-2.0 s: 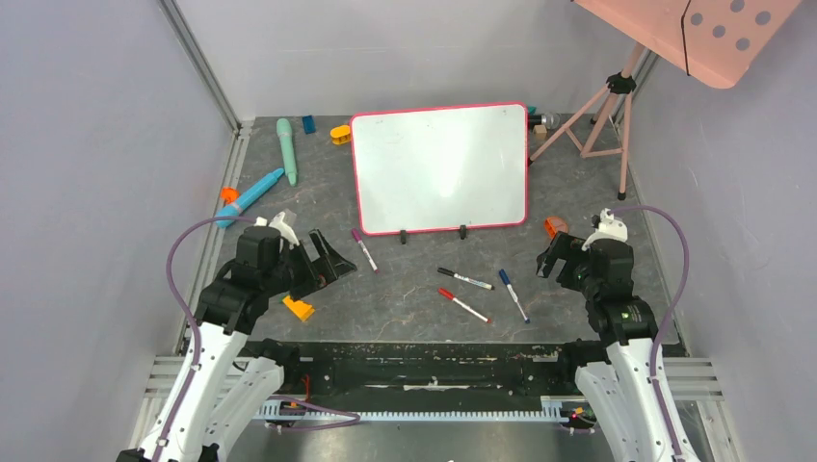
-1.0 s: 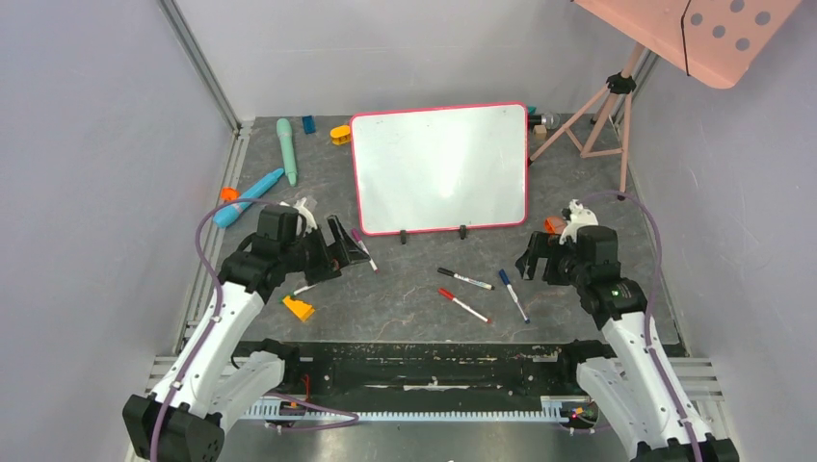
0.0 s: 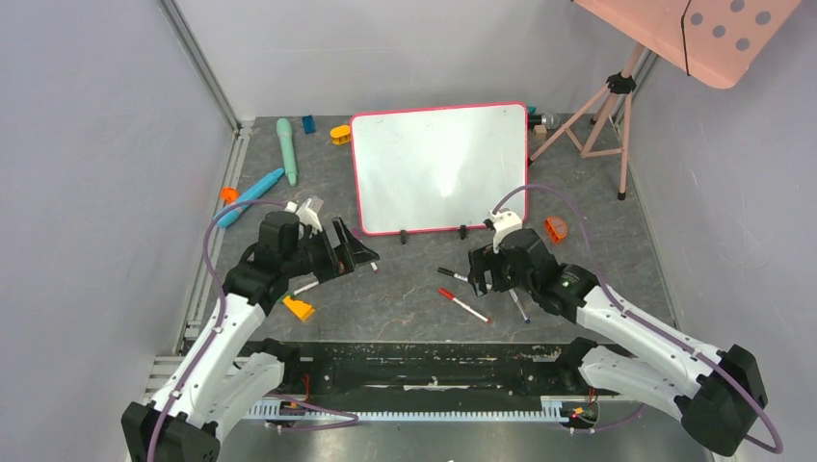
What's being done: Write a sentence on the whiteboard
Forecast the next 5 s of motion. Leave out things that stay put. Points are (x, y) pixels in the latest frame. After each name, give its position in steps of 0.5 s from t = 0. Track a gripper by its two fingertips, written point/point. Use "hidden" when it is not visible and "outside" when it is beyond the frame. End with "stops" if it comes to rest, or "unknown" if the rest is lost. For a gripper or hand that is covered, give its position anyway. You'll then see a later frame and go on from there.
black marker with white barrel: (466, 278) (466, 278) (466, 278) (466, 278) (466, 278) (452, 271) (413, 254) (403, 258) (403, 250) (406, 228) (407, 226)
black marker cap: (446, 271) (446, 271) (446, 271) (446, 271) (448, 268) (438, 254) (397, 233) (386, 237) (384, 231) (380, 212) (380, 210)
robot's left gripper: (353, 267)/(376, 256) (350, 271)/(374, 259) (327, 274)/(357, 258) (329, 271)/(359, 257) (336, 269)/(365, 257) (360, 260)/(382, 248) (379, 244)/(393, 231) (387, 237)/(389, 234) (389, 230)/(389, 230) (386, 209)/(386, 209) (385, 206)/(385, 206)
robot's right gripper: (469, 278)/(499, 265) (457, 290)/(479, 274) (448, 274)/(468, 259) (463, 285)/(479, 273) (467, 284)/(474, 280) (457, 271)/(457, 271) (414, 259)/(414, 259) (403, 263)/(403, 263) (386, 256)/(406, 242) (403, 222)/(414, 221) (401, 222)/(408, 223)

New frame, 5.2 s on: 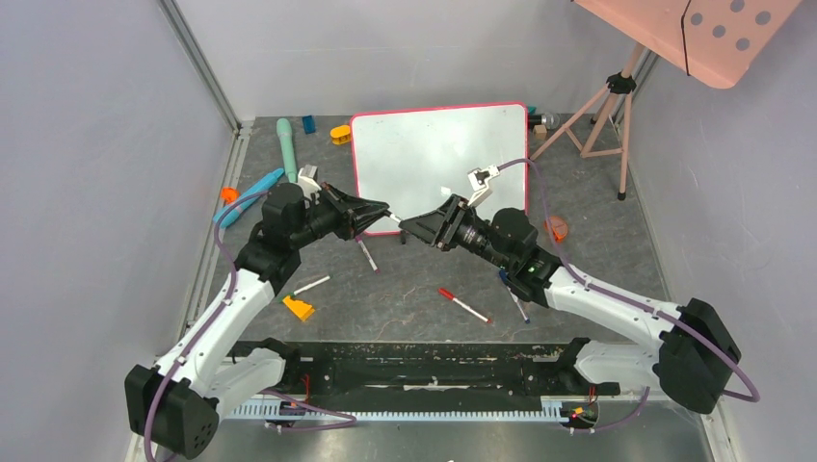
black marker with white barrel: (407, 226) (408, 224) (424, 228) (449, 238) (474, 252) (483, 261) (482, 265) (483, 265) (480, 252) (477, 229) (482, 209)
black marker cap: (380, 209) (383, 207) (365, 203) (349, 239) (342, 275) (341, 282) stops
robot's left gripper: (386, 207)/(386, 206) (388, 205)/(388, 205) (386, 205)/(386, 205) (353, 228)/(353, 228) (339, 278)/(339, 278) (342, 286)/(343, 285) (342, 285)/(347, 282) (337, 275)/(347, 267) (342, 269)/(366, 249) (341, 230)/(365, 213) (341, 198)/(360, 182)
robot's right gripper: (401, 223)/(407, 224) (399, 221)/(402, 221) (403, 222)/(404, 222) (452, 242)/(453, 242) (469, 251)/(471, 252) (479, 261)/(481, 261) (470, 265)/(472, 265) (476, 263)/(478, 263) (477, 251)/(479, 251) (477, 244)/(479, 244) (474, 212)/(476, 211)

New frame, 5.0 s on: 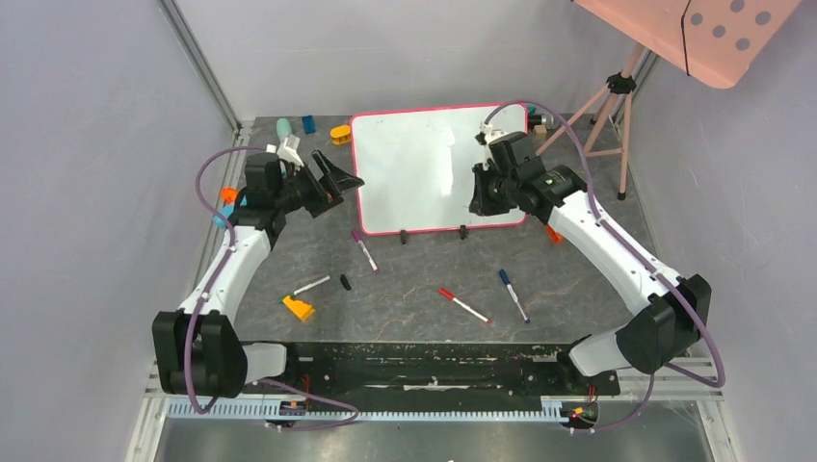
black marker with white barrel: (483, 207) (475, 165) (472, 159) (469, 154) (467, 153) (467, 153) (467, 153) (467, 153) (467, 153) (471, 156) (474, 159)
robot's left gripper: (341, 198)/(360, 181) (336, 162)/(350, 152) (343, 156)/(355, 149) (344, 167)/(356, 161) (352, 193)/(361, 185) (361, 188)/(361, 179) (367, 193)/(366, 189) (374, 191)/(374, 191) (377, 192)/(377, 192) (384, 204)/(384, 204) (384, 205)/(384, 205)
robot's right gripper: (473, 208)/(475, 207) (471, 162)/(473, 162) (467, 157)/(469, 157) (467, 152)/(469, 152) (463, 149)/(465, 149) (462, 150)/(464, 150) (460, 152)/(462, 152) (463, 148)/(464, 148) (463, 148)/(465, 148) (467, 152)/(468, 152) (470, 155)/(472, 154)

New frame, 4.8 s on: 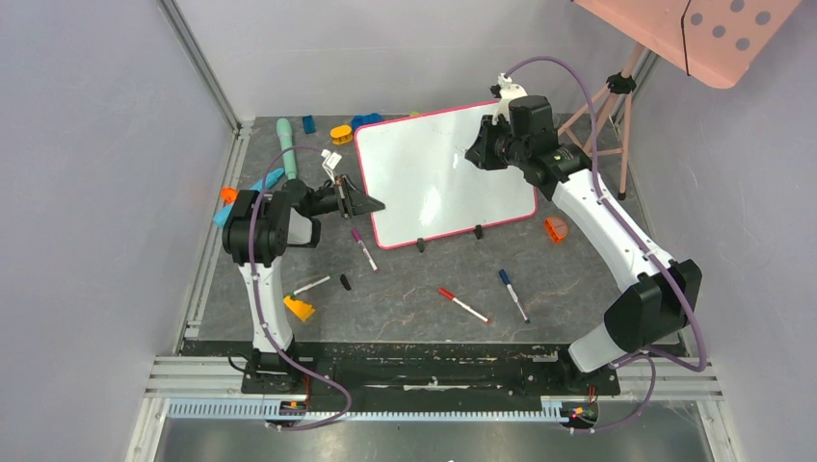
pink-framed whiteboard: (446, 172) (444, 172) (442, 174) (442, 177) (442, 177) (439, 178) (435, 178) (432, 179) (439, 181) (454, 195) (454, 195)
robot's left gripper: (385, 205)/(385, 205) (381, 205)/(381, 205) (379, 205)/(379, 205) (376, 206)/(377, 207) (375, 189)/(375, 191) (370, 185)/(370, 185) (365, 185)/(365, 185) (364, 189)/(364, 189) (371, 190)/(371, 190) (384, 199)/(384, 200) (384, 203)/(383, 206)

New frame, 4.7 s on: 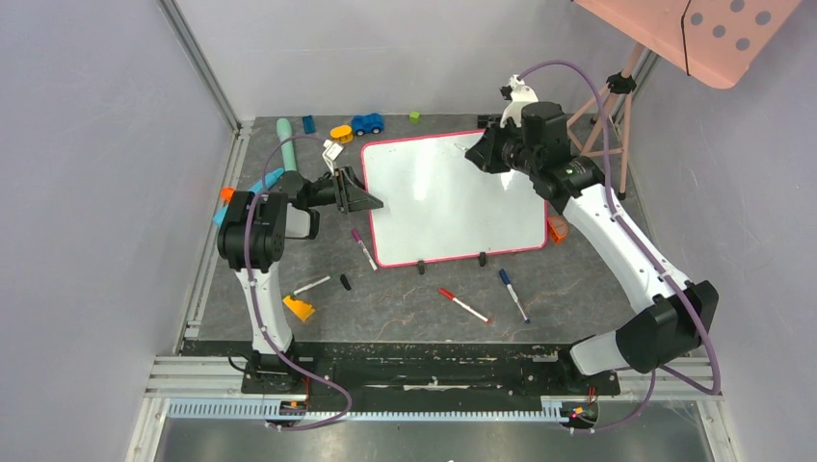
black marker with white barrel: (472, 156) (471, 158) (470, 158) (471, 156) (472, 155) (469, 153) (465, 152) (464, 153) (462, 154) (448, 159) (438, 166)
robot's left gripper: (384, 199)/(383, 203) (382, 209)/(383, 213) (380, 215)/(382, 218) (376, 223)/(377, 225) (365, 227)/(367, 227) (365, 214)/(366, 213) (374, 220)/(375, 222) (384, 228)/(385, 229) stops
robot's right gripper: (470, 153)/(472, 153) (468, 158)/(469, 158) (468, 156)/(469, 156) (469, 152)/(471, 152) (470, 152)/(472, 152) (469, 151)/(470, 151) (464, 149)/(465, 149) (462, 151)/(463, 150) (462, 151)/(463, 151) (447, 157)/(449, 157) (440, 159)/(442, 158)

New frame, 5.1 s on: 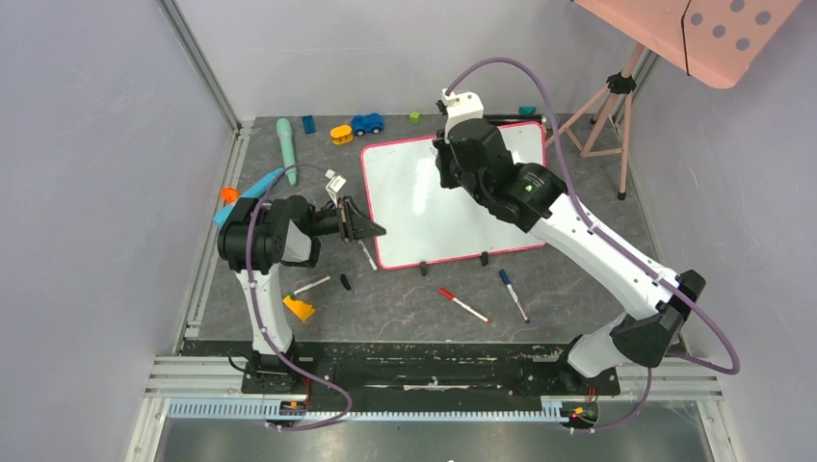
black marker with white barrel: (442, 167) (419, 173) (411, 180) (401, 174) (391, 172) (382, 164) (379, 157) stops
robot's right gripper: (442, 159)/(444, 158) (422, 174)/(424, 173) (414, 183)/(416, 182) (408, 179)/(410, 178) (399, 182)/(400, 181) (388, 170)/(390, 169) (389, 162)/(391, 161) stops

